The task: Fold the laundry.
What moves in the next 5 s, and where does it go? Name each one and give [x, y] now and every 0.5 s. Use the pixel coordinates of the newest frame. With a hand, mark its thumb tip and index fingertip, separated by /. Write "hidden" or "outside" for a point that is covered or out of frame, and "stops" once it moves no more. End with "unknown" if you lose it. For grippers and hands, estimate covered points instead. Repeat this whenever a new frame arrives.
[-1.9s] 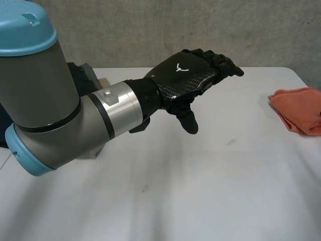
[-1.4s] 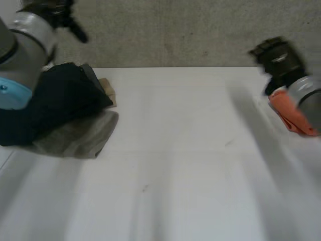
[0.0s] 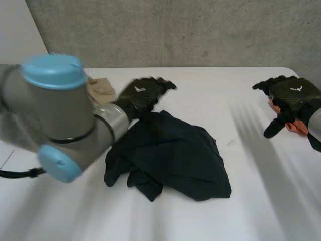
dark navy shorts: [168, 156] [164, 150] [164, 137] [180, 93] [180, 45] [182, 98] [184, 152] [184, 173] stops
left robot hand: [158, 126]/[175, 88] [133, 126]/[143, 104] [112, 111]/[118, 102] [106, 46]/[117, 37] [113, 23]/[122, 14] [125, 67]/[134, 54] [138, 110]/[147, 94] [133, 140]/[144, 119] [116, 161]/[131, 133] [119, 190]/[134, 161] [129, 221]/[141, 199]
right robot hand: [266, 136]/[254, 88] [241, 133]/[231, 102] [226, 115]/[218, 98] [248, 44]/[238, 32] [253, 30]/[245, 20] [249, 94]/[241, 82] [245, 158]/[237, 143] [242, 182]/[234, 167] [240, 179]/[232, 165] [240, 174]/[232, 160] [248, 183]/[239, 167]

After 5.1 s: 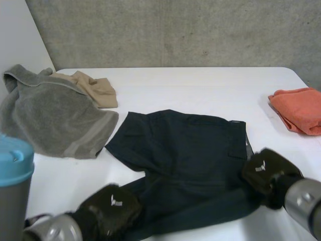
dark navy shorts: [182, 172] [187, 162] [192, 144] [194, 146] [199, 147] [203, 153] [202, 160] [201, 161] [228, 140] [273, 106] [308, 79]
left robot hand: [129, 227]/[140, 207] [134, 142]/[146, 123] [153, 98]/[165, 72] [149, 111]/[165, 74] [144, 119]/[163, 72] [156, 123]/[177, 71] [182, 124]/[207, 70] [190, 116]/[223, 59] [197, 109]/[237, 47] [204, 104]/[249, 35] [198, 100]/[244, 28]
right robot hand: [252, 190]/[243, 173] [251, 146]/[241, 131] [236, 113]/[228, 91] [252, 140]/[244, 121] [224, 159]/[218, 140] [196, 150]/[189, 118] [234, 144]/[221, 96] [224, 179]/[207, 135] outside outside outside

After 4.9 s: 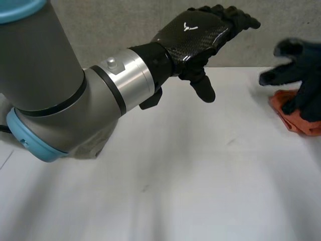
dark navy shorts: [308, 78] [307, 86] [305, 93] [303, 99] stops
gray towel: [56, 115] [56, 115] [56, 115] [57, 115] [63, 114] [63, 114] [93, 92] [140, 114] [167, 149] [155, 127] [142, 103]
left robot hand: [210, 100]/[259, 25] [149, 101]/[184, 40] [88, 102]/[110, 55] [47, 95]/[58, 61] [86, 53]/[95, 33] [93, 102]/[105, 57] [110, 74]/[120, 44] [146, 106]/[157, 76] [138, 157]/[150, 120] [108, 99]/[118, 74] [101, 27]/[108, 14]
right robot hand: outside outside outside [248, 129]/[226, 82] [251, 145]/[228, 99] [252, 149]/[229, 103] [252, 151]/[230, 105] [258, 151]/[240, 104] [234, 173]/[223, 126] [223, 131]/[216, 94] [237, 72]/[230, 40]

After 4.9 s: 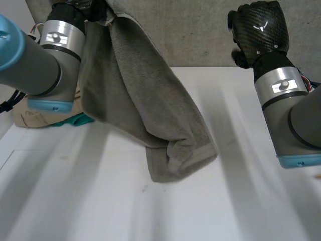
gray towel: [140, 98] [149, 126] [134, 100] [158, 74] [177, 129] [184, 142] [182, 61] [176, 91] [180, 119] [185, 143] [195, 145]
left robot hand: [100, 18]/[108, 8] [104, 63]/[106, 40] [88, 18]/[99, 8] outside [95, 134]/[103, 117] [85, 144]/[96, 131] [82, 20]/[87, 14] [99, 91]/[104, 71] [100, 107]/[107, 87] [100, 120]/[111, 99] [101, 122]/[114, 92]
right robot hand: [235, 54]/[230, 28] [245, 144]/[231, 90] [196, 158]/[192, 131] [245, 46]/[239, 30] [256, 139]/[246, 121] [289, 139]/[279, 124] [283, 37]/[278, 19] [252, 98]/[244, 79] [259, 115]/[250, 98] [267, 128]/[257, 113] [279, 127]/[270, 111]

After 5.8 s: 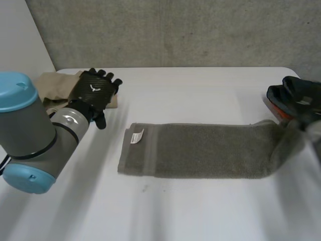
dark navy shorts: [303, 99] [303, 99] [303, 99] [303, 99] [303, 99] [303, 99] [303, 99] [303, 99] [303, 100] [301, 105] [301, 106]
gray towel: [211, 149] [178, 150] [180, 152] [171, 156] [168, 158] [166, 161] [166, 160] [173, 140] [236, 76] [307, 88] [307, 91]
left robot hand: [102, 127]/[120, 81] [101, 130]/[118, 83] [116, 134]/[134, 87] [115, 133]/[132, 84] [134, 160]/[144, 117] [150, 167]/[159, 125] [162, 112]/[189, 56] [178, 122]/[219, 62] [179, 87]/[221, 14] [181, 96]/[219, 24] [182, 87]/[217, 16]
right robot hand: [298, 126]/[290, 108] [134, 161]/[128, 146] [235, 166]/[225, 148] [138, 173]/[127, 160] [166, 174]/[151, 147] [189, 176]/[169, 136] [187, 178]/[165, 137] [182, 148]/[173, 125] [226, 68]/[219, 43] outside outside

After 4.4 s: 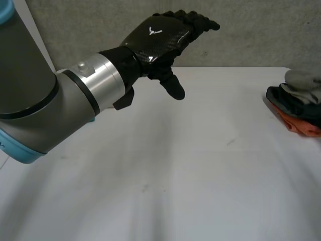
tan shorts: [64, 98] [64, 98] [81, 103] [97, 109] [114, 114] [128, 127] [134, 113] [160, 114] [189, 142] [196, 134] [203, 126]
left robot hand: [181, 97]/[218, 27] [185, 89]/[222, 14] [169, 81]/[196, 27] [154, 74]/[170, 41] [139, 66]/[143, 55] [143, 132]/[150, 96] [131, 108]/[144, 80] [169, 96]/[176, 63] [193, 128]/[197, 90] [181, 135]/[187, 97] [170, 142]/[176, 104]
right robot hand: outside outside outside outside [246, 145]/[226, 97] [250, 150]/[235, 103] [249, 154]/[234, 107] [258, 151]/[246, 102] [263, 139]/[255, 93] [249, 120]/[241, 87] [235, 101]/[227, 81]

